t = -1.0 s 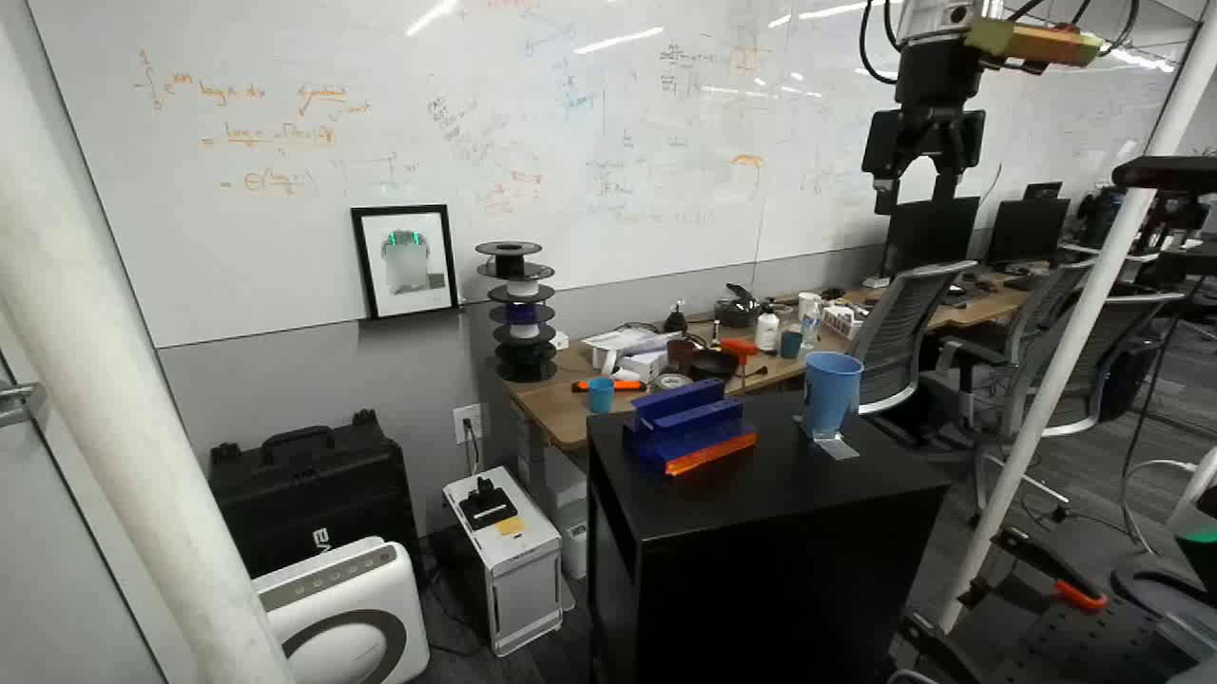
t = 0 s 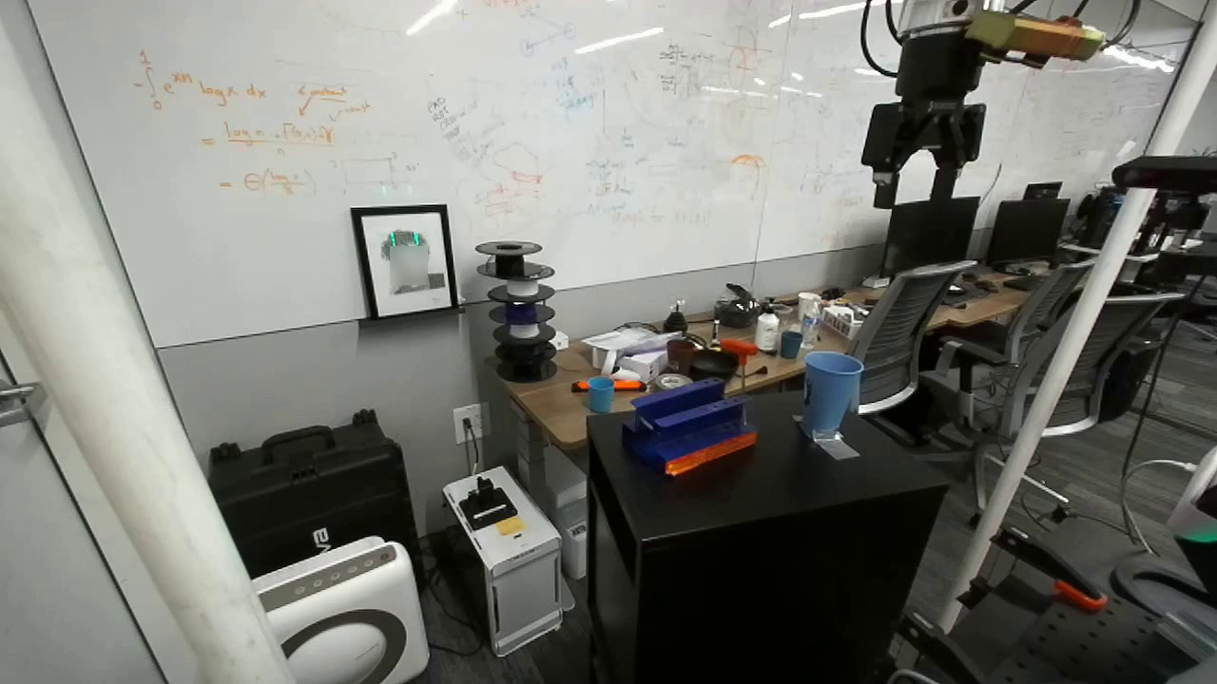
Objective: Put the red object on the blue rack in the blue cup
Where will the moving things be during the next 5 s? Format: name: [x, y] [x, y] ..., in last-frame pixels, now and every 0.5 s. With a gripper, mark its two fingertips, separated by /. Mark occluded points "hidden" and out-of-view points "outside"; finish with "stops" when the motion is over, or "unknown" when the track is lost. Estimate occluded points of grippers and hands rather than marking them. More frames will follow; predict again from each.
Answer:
red T-handle hex key: [742, 376] [742, 376] [742, 376] [742, 376] [742, 376] [744, 375] [749, 371] [759, 328] [795, 260] [825, 310] [821, 355]
gripper: [939, 203]/[887, 209] [928, 204]/[876, 210] [852, 236]/[805, 238] [783, 297]/[738, 297] [766, 340]/[724, 343] [754, 365]/[725, 369] [760, 350]/[751, 352] [769, 302]/[760, 304] [809, 237]/[799, 238] [842, 283]/[831, 284] [843, 331]/[832, 333]

